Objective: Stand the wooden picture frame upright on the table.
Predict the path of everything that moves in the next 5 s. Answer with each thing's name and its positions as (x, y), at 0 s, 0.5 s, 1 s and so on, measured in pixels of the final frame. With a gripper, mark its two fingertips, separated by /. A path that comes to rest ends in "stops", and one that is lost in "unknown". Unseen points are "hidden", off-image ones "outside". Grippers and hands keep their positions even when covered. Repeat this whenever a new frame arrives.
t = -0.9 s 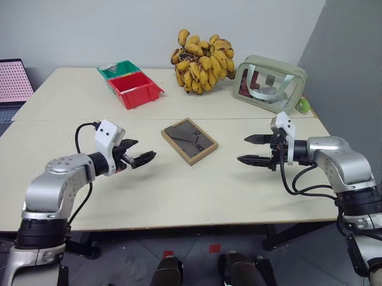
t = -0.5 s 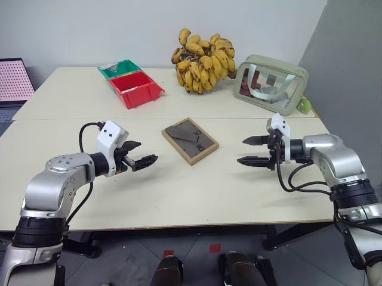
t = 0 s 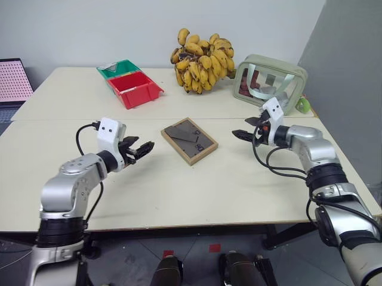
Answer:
wooden picture frame: (190, 141) (190, 141) (191, 146) (196, 167) (198, 173) (195, 174) (190, 172) (187, 169) (188, 159) (196, 140) (199, 140)
left gripper: (140, 138)/(155, 143) (152, 151)/(155, 153) (168, 159)/(171, 161) (174, 184)/(175, 187) (174, 178)/(172, 181) (182, 179)/(178, 183) (186, 181)/(183, 185) (186, 183)/(184, 186) (188, 175)/(185, 178) (193, 160)/(190, 163) (195, 160)/(192, 163)
right gripper: (245, 120)/(232, 132) (226, 131)/(223, 135) (219, 147)/(217, 150) (221, 178)/(220, 180) (233, 168)/(231, 170) (218, 167)/(217, 169) (214, 167)/(212, 170) (217, 166)/(215, 168) (228, 148)/(225, 154) (211, 129)/(204, 140) (207, 131)/(199, 147)

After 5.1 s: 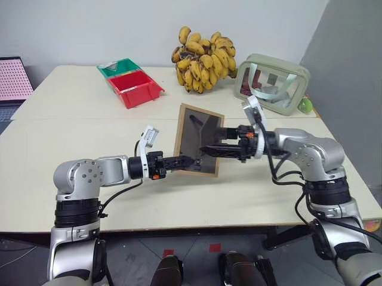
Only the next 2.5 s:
wooden picture frame: (199, 141) (202, 146) (210, 150) (214, 154) (211, 140) (195, 110)
left gripper: (195, 161)/(192, 164) (197, 161)/(194, 165) (203, 164)/(200, 168) (206, 164)/(201, 170) (190, 151)/(191, 160) (152, 139)/(174, 146)
right gripper: (207, 133)/(199, 149) (233, 144)/(234, 130) (230, 150)/(229, 129) (227, 146)/(224, 135) (221, 137)/(219, 133) (199, 129)/(195, 132)

